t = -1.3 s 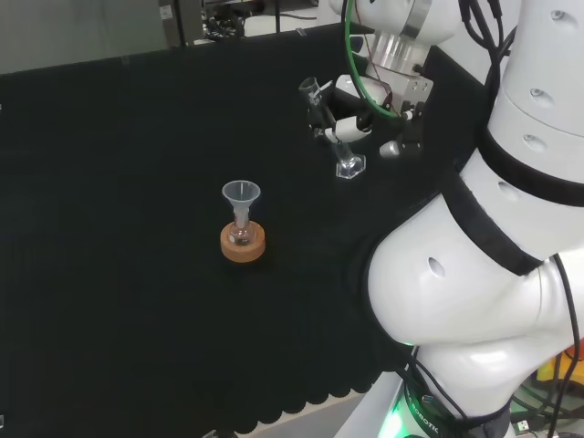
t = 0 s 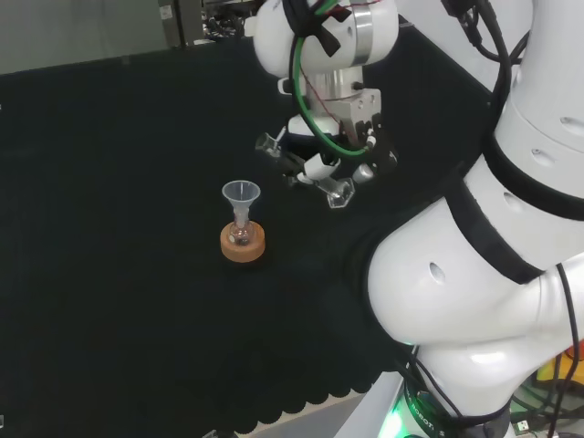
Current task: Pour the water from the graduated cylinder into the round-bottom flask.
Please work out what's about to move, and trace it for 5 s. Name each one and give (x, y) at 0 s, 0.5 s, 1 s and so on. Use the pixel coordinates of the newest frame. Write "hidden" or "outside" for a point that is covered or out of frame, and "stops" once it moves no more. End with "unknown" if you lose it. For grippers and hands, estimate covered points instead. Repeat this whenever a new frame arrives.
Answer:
clear graduated cylinder: (303, 169) (288, 163) (305, 176) (316, 184) (313, 184) (310, 183) (310, 181) hidden hidden hidden hidden
robot's hand: (292, 185) (272, 171) (296, 192) (307, 198) (304, 198) (303, 195) (306, 191) (305, 190) (296, 189) (295, 185) (298, 183)

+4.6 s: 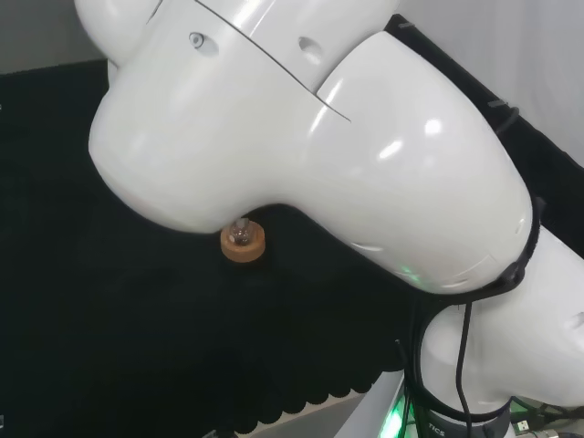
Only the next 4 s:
robot's hand: (294, 185) (299, 182) (299, 179) (301, 177) (301, 176) (289, 174) (299, 176) (290, 175) (304, 171)

